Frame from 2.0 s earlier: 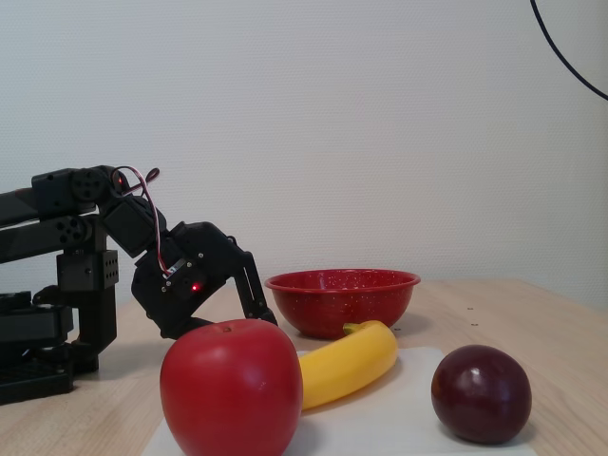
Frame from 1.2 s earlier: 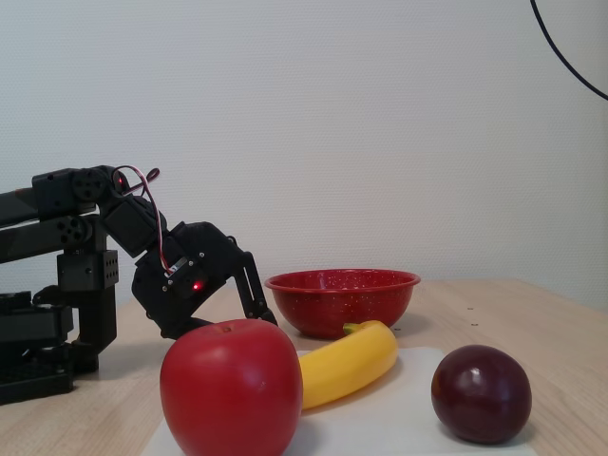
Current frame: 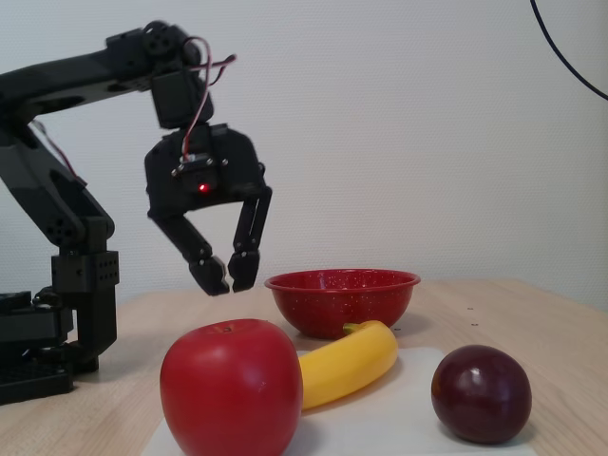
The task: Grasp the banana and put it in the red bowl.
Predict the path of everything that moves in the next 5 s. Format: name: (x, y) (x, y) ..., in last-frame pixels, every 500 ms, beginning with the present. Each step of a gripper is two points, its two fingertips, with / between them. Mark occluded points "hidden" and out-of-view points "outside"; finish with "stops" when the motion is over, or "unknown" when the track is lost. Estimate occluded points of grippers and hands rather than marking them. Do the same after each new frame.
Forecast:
yellow banana: (336, 369) (336, 369) (336, 369) (336, 369) (336, 369) (336, 369) (335, 369) (343, 356) (378, 315) (390, 299) (372, 207)
black robot gripper: (222, 294)/(238, 291) (263, 266)/(287, 264) (275, 294)/(372, 284) (273, 320)/(394, 320) (288, 353)/(406, 352) (292, 359)/(408, 361) (312, 359)/(389, 367) (327, 346)/(393, 354) (359, 309)/(427, 306) (368, 296)/(435, 290) (353, 214)/(405, 195)

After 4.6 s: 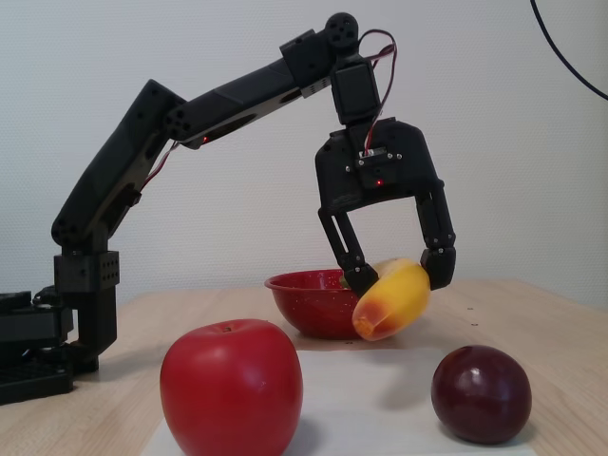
yellow banana: (390, 297) (367, 184) (346, 119) (328, 144) (311, 198) (321, 239) (340, 258) (361, 275) (351, 276) (355, 276) (358, 276)
black robot gripper: (369, 294)/(435, 289) (350, 194)/(397, 171) (333, 137)/(366, 104) (316, 162)/(348, 132) (297, 211)/(336, 191) (305, 252)/(343, 230) (302, 264)/(340, 241) (303, 257)/(334, 241) (306, 245)/(320, 239) (298, 250)/(313, 242) (290, 256)/(305, 245)

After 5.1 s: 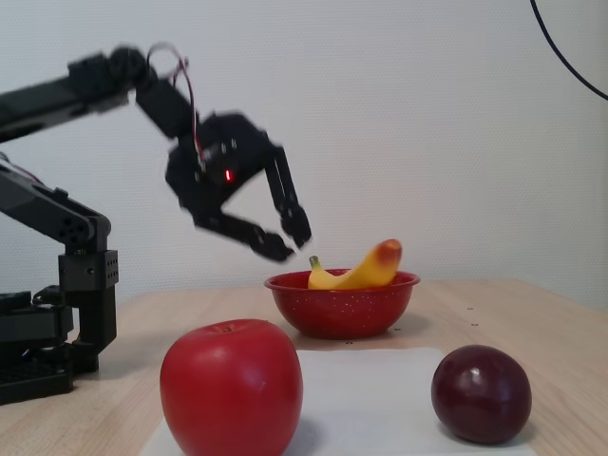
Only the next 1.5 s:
black robot gripper: (288, 257)/(304, 246) (285, 305)/(301, 294) (276, 344)/(293, 334) (254, 350)/(272, 339)

